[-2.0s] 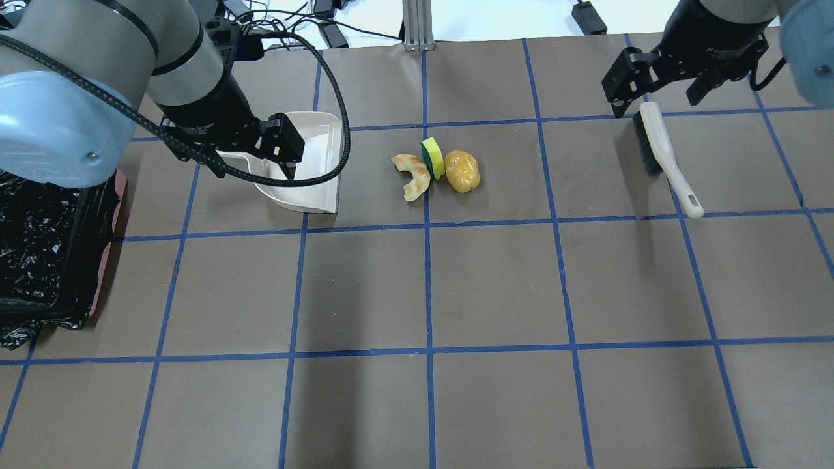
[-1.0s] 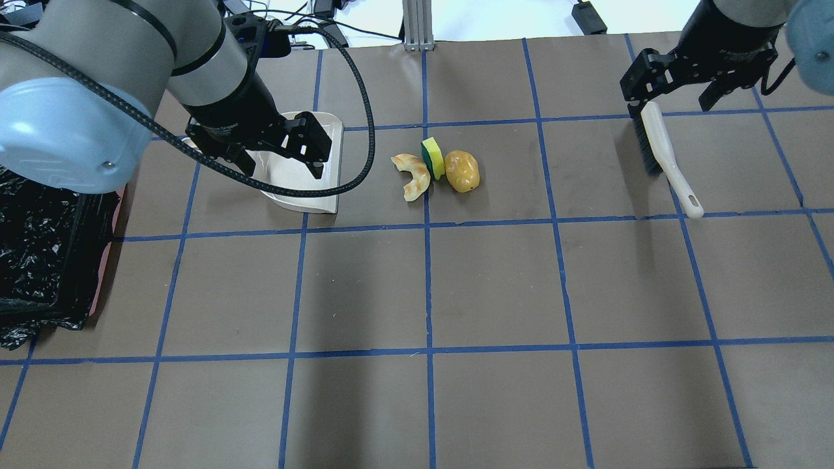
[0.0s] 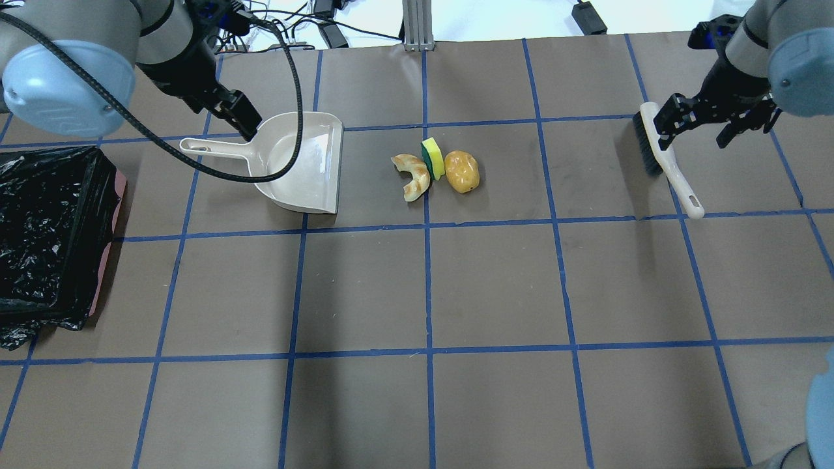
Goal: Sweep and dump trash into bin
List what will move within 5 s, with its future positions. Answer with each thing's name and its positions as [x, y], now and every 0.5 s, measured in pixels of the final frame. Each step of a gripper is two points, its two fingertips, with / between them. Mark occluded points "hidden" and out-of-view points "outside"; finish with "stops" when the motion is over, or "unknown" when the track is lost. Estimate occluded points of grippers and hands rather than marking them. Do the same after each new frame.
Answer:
white hand brush with dark bristles: [665, 155] [665, 155] [665, 155] [666, 153] [667, 152] [666, 141] [619, 146] [583, 157] [552, 169] [513, 181] [508, 182]
robot's left gripper: [195, 108]/[240, 135] [183, 97]/[210, 132] [202, 100]/[220, 137] [219, 105]/[228, 143] [221, 115]/[220, 153] [222, 123]/[220, 160] [223, 134]/[219, 167] [224, 139]/[220, 166] [226, 143]/[223, 164] stops
robot's right gripper: [667, 157]/[720, 156] [663, 194]/[712, 192] [665, 204]/[710, 201] [674, 205]/[696, 204] [681, 200]/[695, 199] [675, 189]/[690, 186] [632, 190]/[647, 186] [580, 206]/[595, 203] [537, 223]/[551, 221] [518, 229]/[532, 228] [514, 229]/[529, 228]

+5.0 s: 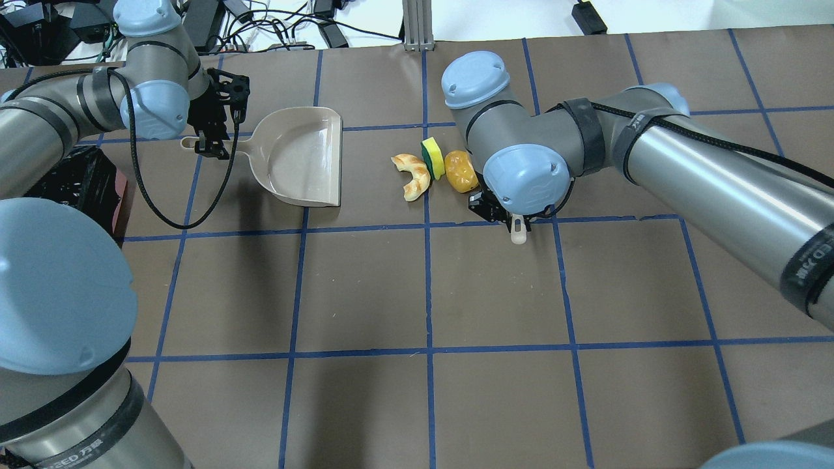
white hand brush with dark bristles: [508, 182] [508, 183] [505, 186] [493, 192] [478, 197] [464, 205] [453, 205] [431, 205] [418, 208] [399, 204] [381, 199]
croissant piece: [412, 176] [412, 176] [412, 176] [412, 176] [412, 176] [407, 177] [399, 178] [383, 179] [375, 178] [363, 178] [351, 177]
yellow-green sponge: [433, 158] [433, 158] [433, 158] [433, 158] [431, 158] [421, 155] [411, 155] [397, 154] hidden hidden hidden
robot's right gripper: [514, 229]/[529, 228] [514, 230]/[528, 229] [514, 231]/[528, 230] [501, 239]/[515, 238] [479, 245]/[493, 244] [467, 253]/[481, 253] [449, 251]/[462, 251] [428, 253]/[441, 254] [409, 255]/[423, 257] [391, 250]/[404, 252] [370, 246]/[383, 249]

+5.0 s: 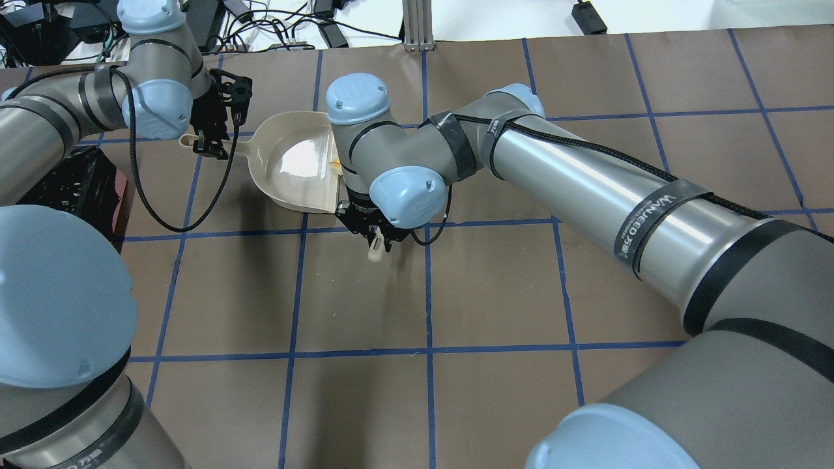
beige dustpan: [287, 160] [287, 160] [285, 158] [282, 156] [279, 155] [276, 155] [274, 155] [266, 153] [244, 148] [176, 148] [108, 147]
white hand brush with dark bristles: [382, 199] [366, 199] [336, 195] [315, 191] [303, 189] [300, 189] [301, 186] [317, 180] [381, 159] [476, 158] [570, 157]
croissant piece: [352, 177] [334, 173] [303, 172] [286, 173] [279, 174] [274, 176] [273, 176] [266, 173] [246, 169] [176, 171] [105, 172]
yellow-green sponge: hidden hidden hidden hidden hidden hidden hidden [262, 137] [241, 133] [166, 134] [92, 135]
yellow-brown potato: hidden hidden hidden hidden hidden hidden hidden hidden [272, 135] [200, 135] [128, 135]
robot's left gripper: [226, 147]/[224, 160] [225, 145]/[223, 158] [223, 143]/[221, 157] [221, 143]/[219, 156] [220, 143]/[218, 156] [215, 143]/[212, 156] [213, 143]/[210, 156] [207, 140]/[204, 154] [183, 137]/[181, 151] [125, 139]/[123, 153] [36, 132]/[33, 147]
robot's right gripper: [371, 246]/[384, 249] [346, 243]/[359, 246] [316, 241]/[329, 244] [290, 236]/[303, 240] [276, 236]/[289, 241] [274, 237]/[287, 242] [274, 232]/[288, 237] [298, 234]/[312, 238] [373, 212]/[387, 215] [464, 205]/[479, 208] [576, 202]/[591, 203]

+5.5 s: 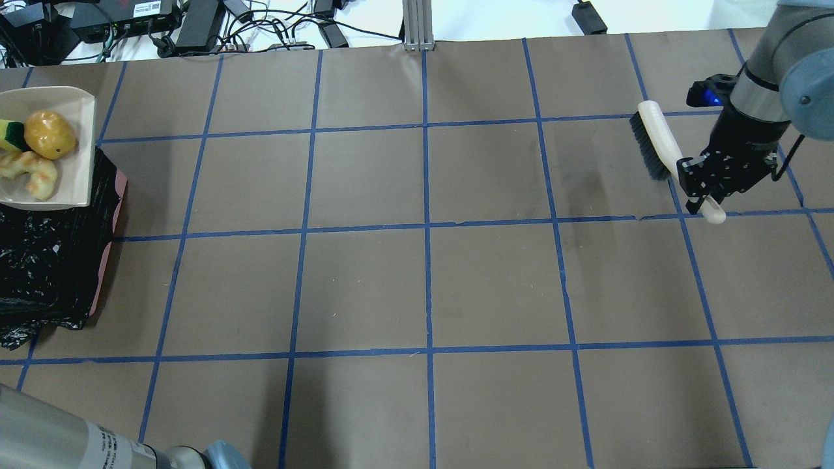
beige dustpan: [34, 146] [12, 177] [3, 188] [3, 182] [4, 173] [19, 155] [95, 134] [143, 130] [215, 139] [276, 147] [288, 153]
white hand brush with dark bristles: [672, 156] [680, 161] [681, 164] [676, 166] [675, 170] [677, 175] [680, 177] [680, 177] [680, 177] [686, 177] [720, 178]
croissant piece: [29, 173] hidden hidden hidden [70, 214] [70, 215] stops
yellow-green sponge: [10, 135] hidden hidden hidden [48, 208] stops
yellow-brown potato: [50, 134] [15, 167] [2, 181] [33, 184] [77, 190] stops
robot's left gripper: outside outside outside outside outside outside outside [117, 105]/[113, 120] [192, 124]/[189, 139] [223, 138]/[220, 151] [239, 141]/[237, 154]
robot's right gripper: [689, 210]/[704, 209] [702, 214]/[716, 213] [696, 213]/[711, 212] [693, 216]/[707, 215] [692, 217]/[707, 216] [683, 216]/[717, 213] [679, 214]/[724, 210] [680, 212]/[725, 208] [693, 185]/[744, 180] [731, 148]/[795, 140] [754, 134]/[828, 125]

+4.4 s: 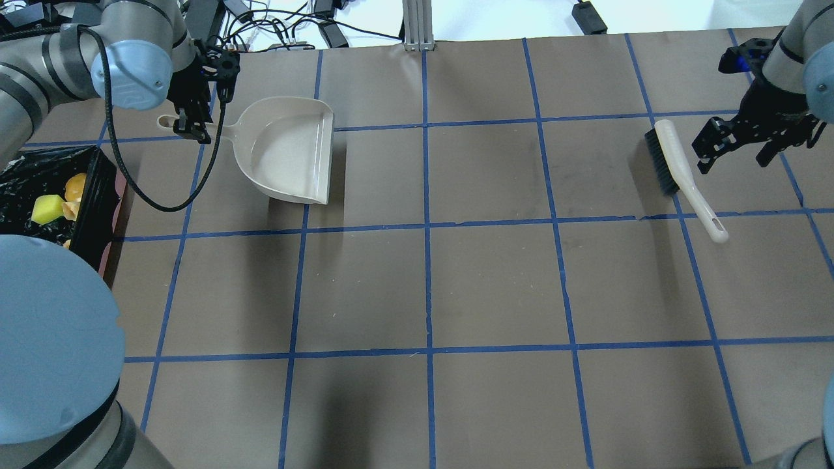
beige dustpan: [274, 146] [286, 152] [298, 159] stops
white hand brush with dark bristles: [680, 177] [714, 178] [748, 178] [757, 179] stops
robot's left gripper: [219, 136]/[216, 149] [237, 141]/[235, 154] [241, 141]/[238, 154] [240, 144]/[237, 157] [241, 142]/[237, 158] [236, 132]/[232, 154] [232, 120]/[227, 148] [232, 114]/[226, 148] [219, 101]/[215, 137] [207, 96]/[209, 135] [227, 103]/[243, 142]
robot's right gripper: [723, 153]/[784, 146] [756, 134]/[829, 125] [704, 131]/[778, 126] [635, 128]/[706, 129] [608, 132]/[678, 135] stops

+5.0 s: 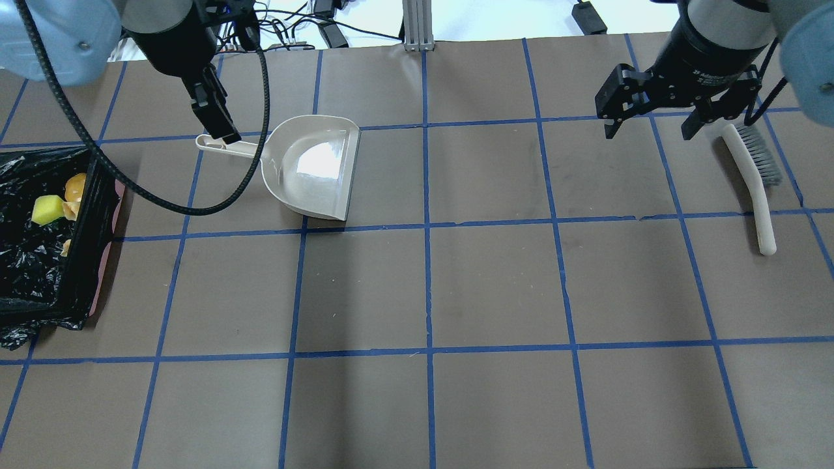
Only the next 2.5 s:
robot's left gripper: [226, 102]/[241, 142] [237, 116]/[272, 154] [224, 128]/[269, 162] [215, 136]/[272, 157] [208, 142]/[273, 149] [207, 144]/[274, 147]

